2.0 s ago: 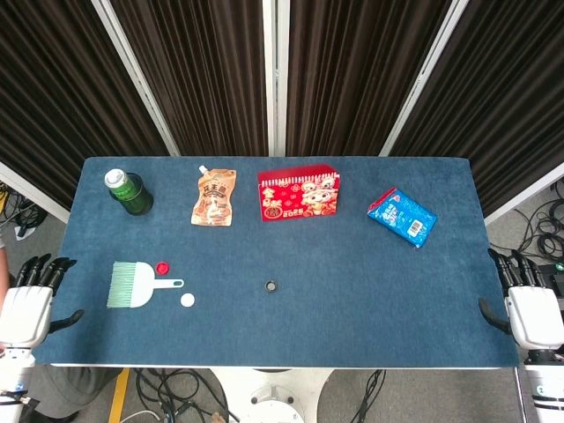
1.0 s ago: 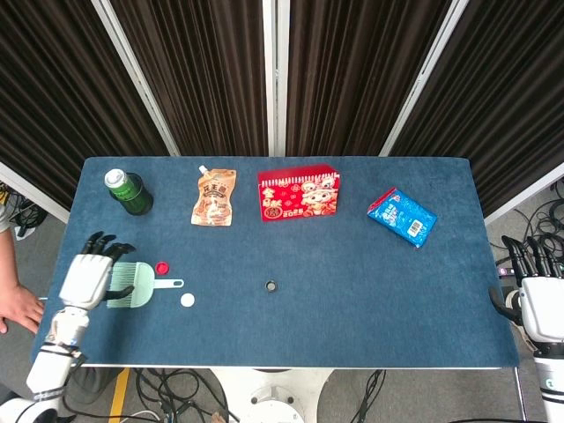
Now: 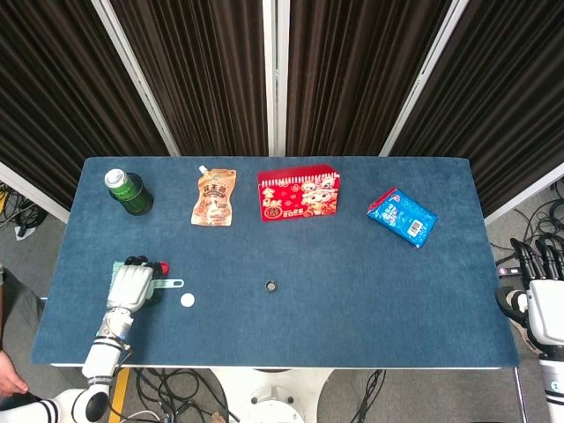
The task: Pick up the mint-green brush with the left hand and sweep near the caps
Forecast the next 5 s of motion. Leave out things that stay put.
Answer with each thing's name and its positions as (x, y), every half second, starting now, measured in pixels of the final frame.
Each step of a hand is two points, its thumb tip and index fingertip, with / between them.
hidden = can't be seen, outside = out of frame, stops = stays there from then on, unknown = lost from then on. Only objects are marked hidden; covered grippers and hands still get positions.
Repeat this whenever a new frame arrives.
mint-green brush: (141, 285) (141, 285) (141, 285) (141, 285) (141, 285) (142, 284) (143, 281) (138, 269) (141, 257) (164, 257) (203, 267)
left robot hand: (159, 293)/(162, 268) (159, 290)/(162, 269) (161, 289)/(167, 269) (161, 289)/(167, 269) (161, 289)/(167, 270) (162, 288)/(167, 270) (162, 285)/(164, 267) (153, 270)/(152, 251) (153, 254)/(151, 237) (175, 252)/(172, 237) (216, 262)/(214, 247)
right robot hand: (500, 288)/(511, 239) (503, 289)/(516, 242) (506, 290)/(520, 244) (507, 291)/(522, 244) (508, 292)/(524, 245) (509, 294)/(526, 246) (511, 296)/(528, 247) (523, 302)/(532, 246) (530, 313)/(536, 244) (528, 311)/(536, 245) (517, 299)/(539, 248)
human hand: (3, 394)/(23, 392) (2, 393)/(20, 393) (2, 393)/(18, 393) (2, 393)/(18, 393) (2, 393)/(18, 393) (2, 393)/(16, 393) (1, 394)/(14, 394) (1, 393)/(11, 396) (0, 389)/(6, 393) (1, 392)/(11, 395) (1, 393)/(13, 395)

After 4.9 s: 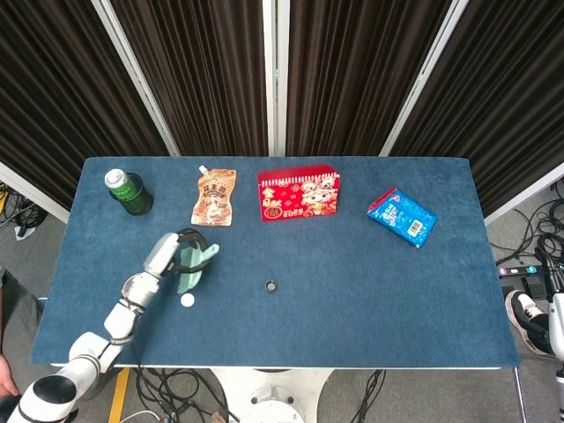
mint-green brush: (194, 266) (237, 271) (241, 266) (257, 274) (250, 272) (202, 265) (176, 286) (201, 292) (248, 286) (279, 285) (251, 261)
white bottle cap: (188, 300) (188, 300) (188, 300) (188, 300) (188, 300) (188, 300) (188, 300) hidden hidden hidden (270, 290)
black bottle cap: (271, 286) (271, 286) (271, 286) (275, 289) (279, 292) (279, 292) (279, 292) (279, 292) (279, 292) hidden (281, 293)
left robot hand: (208, 261)/(205, 246) (249, 267)/(249, 251) (254, 261)/(254, 246) (271, 270)/(272, 255) (264, 270)/(264, 254) (215, 260)/(212, 244) (189, 284)/(186, 266) (215, 287)/(211, 271) (264, 283)/(262, 266) (297, 286)/(296, 268) (268, 259)/(266, 241)
right robot hand: (516, 298)/(537, 247) (522, 301)/(546, 253) (522, 302)/(548, 254) (524, 303)/(549, 255) (523, 300)/(546, 250) (517, 293)/(537, 243) (516, 292)/(537, 242) (520, 293)/(543, 241) (530, 295)/(561, 251) outside (536, 302)/(562, 256)

